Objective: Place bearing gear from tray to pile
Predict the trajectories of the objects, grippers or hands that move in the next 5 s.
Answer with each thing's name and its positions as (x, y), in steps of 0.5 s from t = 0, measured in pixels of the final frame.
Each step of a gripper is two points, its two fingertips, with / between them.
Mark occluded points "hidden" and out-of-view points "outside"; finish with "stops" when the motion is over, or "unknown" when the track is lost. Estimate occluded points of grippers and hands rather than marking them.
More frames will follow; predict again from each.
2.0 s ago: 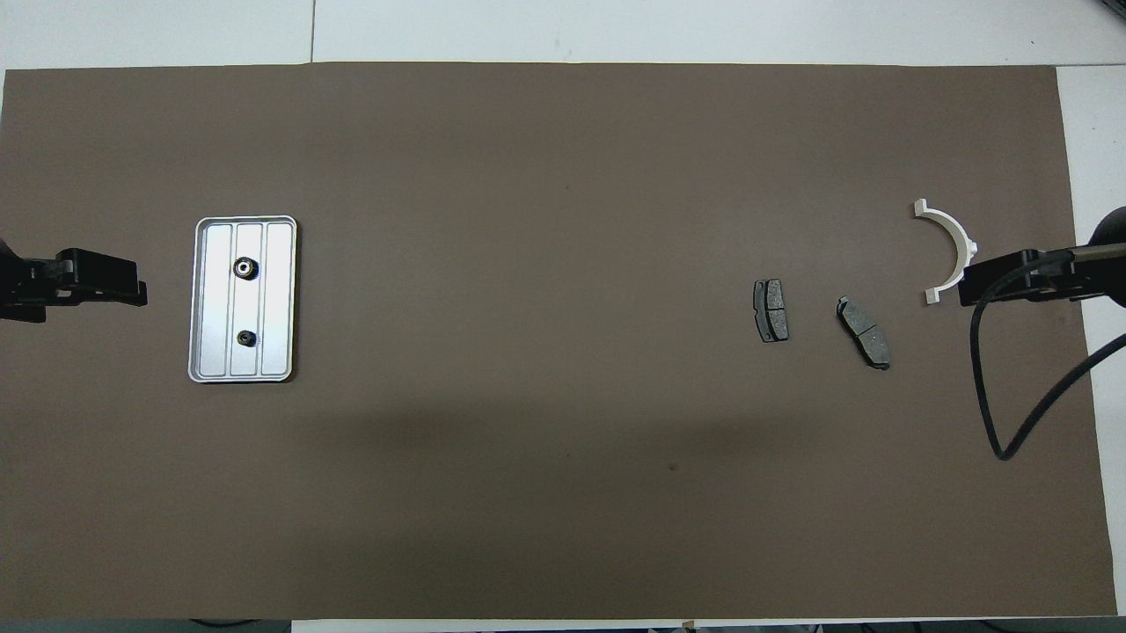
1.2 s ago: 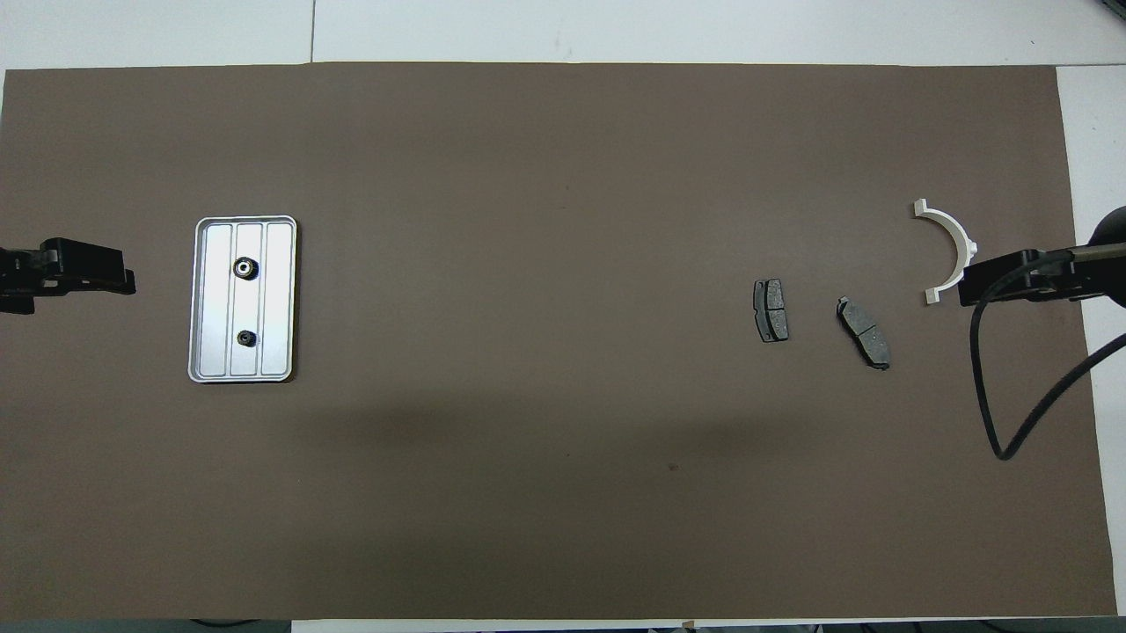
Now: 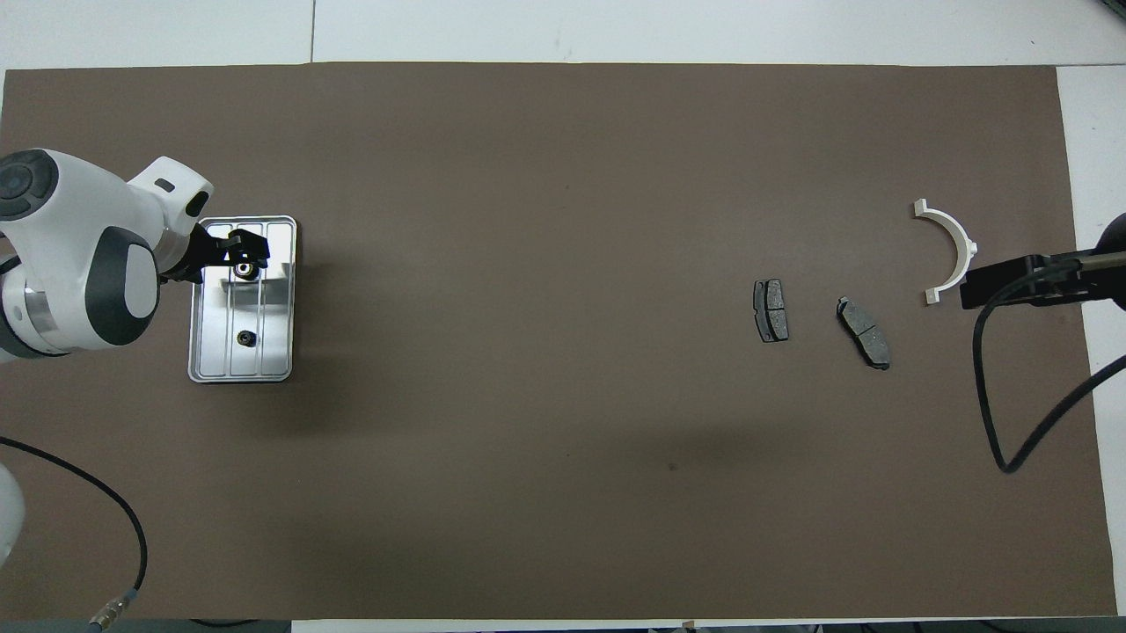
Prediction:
larger black bearing gear with silver centre: (245, 267) (246, 267) (272, 260) hidden hidden (475, 295) (475, 295) hidden hidden hidden hidden
robot's left gripper: (256, 257)/(196, 272) (256, 260)/(219, 269) (266, 259)/(245, 265) (458, 255)/(437, 267) (484, 283)/(465, 295) (454, 268)/(397, 297) (269, 291)/(204, 305) (262, 313)/(206, 325) (263, 325)/(220, 335) (261, 331)/(225, 338) (248, 332)/(233, 335)
robot's right gripper: (1076, 290)/(972, 295) (1075, 291)/(971, 297) (1075, 292)/(970, 298) (1063, 292)/(960, 299) (986, 287)/(896, 294) (907, 299)/(818, 298) (685, 323)/(610, 305) (570, 314)/(508, 290) (520, 301)/(462, 278) (512, 317)/(456, 298) (507, 303)/(460, 287)

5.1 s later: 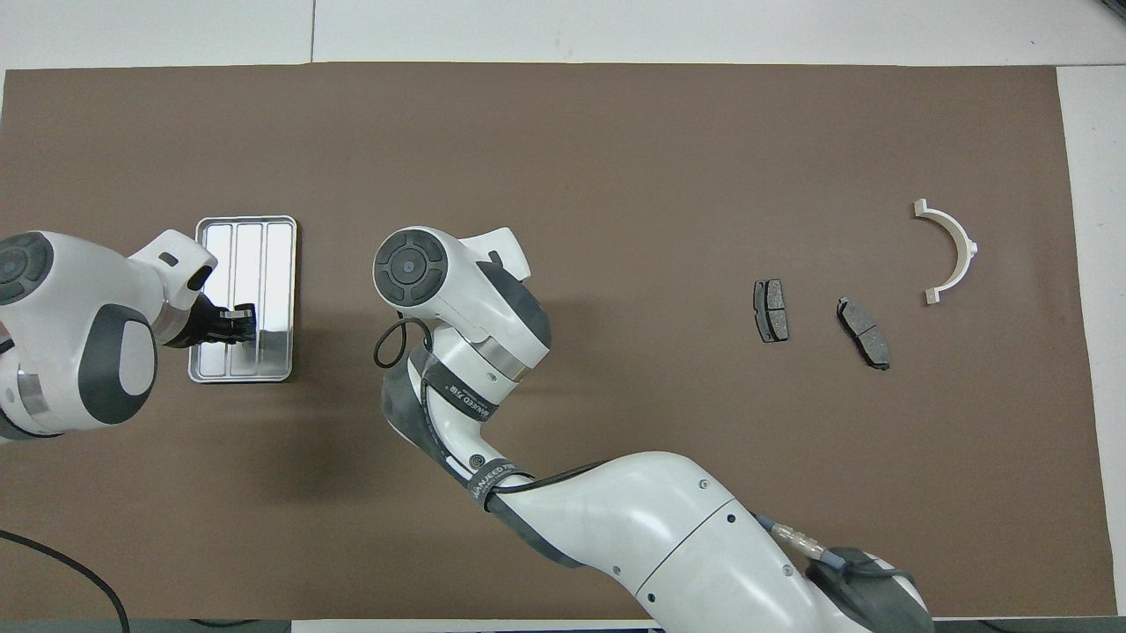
smaller black bearing gear: (237, 334) (189, 309) (229, 302) hidden hidden hidden (486, 301) hidden hidden hidden hidden
robot's left gripper: (245, 329)/(230, 332) (200, 301)/(183, 305) (249, 291)/(232, 296) (453, 296)/(438, 302) (495, 285)/(481, 291) (490, 292)/(476, 298) (449, 258)/(391, 285) (231, 259)/(151, 288) (155, 288)/(69, 310) (140, 281)/(52, 301) (127, 281)/(34, 299)
robot's right gripper: (505, 302)/(460, 286) (491, 295)/(471, 288) (649, 226)/(622, 225) (861, 159)/(834, 164) (827, 191)/(804, 195) (831, 193)/(804, 198) (838, 191)/(769, 202) (608, 295)/(538, 279) (525, 311)/(468, 291) (515, 304)/(462, 285) (509, 303)/(471, 290)

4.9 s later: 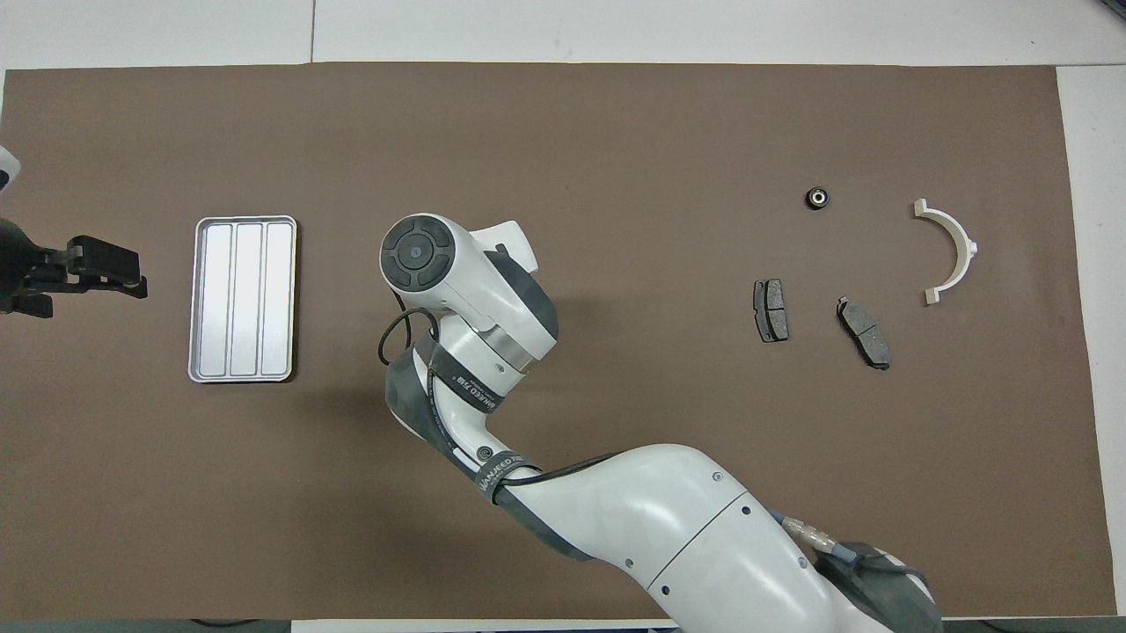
robot's left gripper: (127, 283)/(35, 303) (152, 277)/(58, 291) (158, 274)/(63, 287) stops
robot's right gripper: (509, 302)/(469, 288) (496, 300)/(481, 295) (566, 258)/(550, 255) (783, 165)/(766, 166) (760, 199)/(745, 200) (771, 205)/(756, 206) (797, 197)/(740, 202) (815, 184)/(752, 188) (899, 175)/(824, 178) (1004, 265)/(907, 265) (1041, 322)/(938, 327)

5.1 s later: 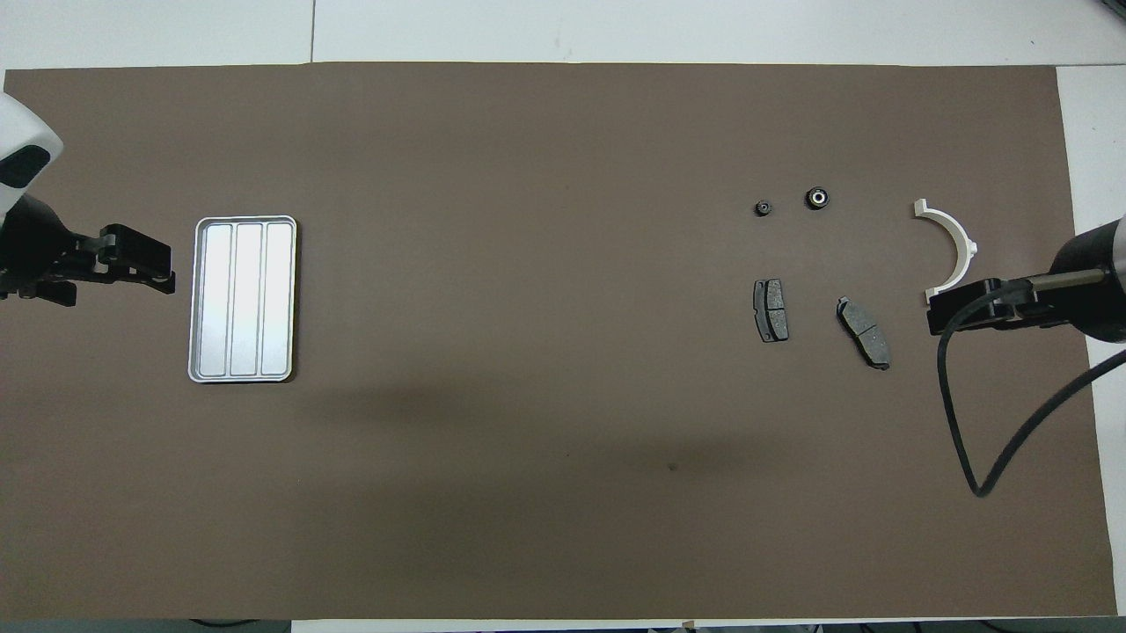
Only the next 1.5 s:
robot's right gripper: (1041, 316)/(939, 322) (1059, 269)/(952, 276) (1045, 275)/(942, 282) unknown

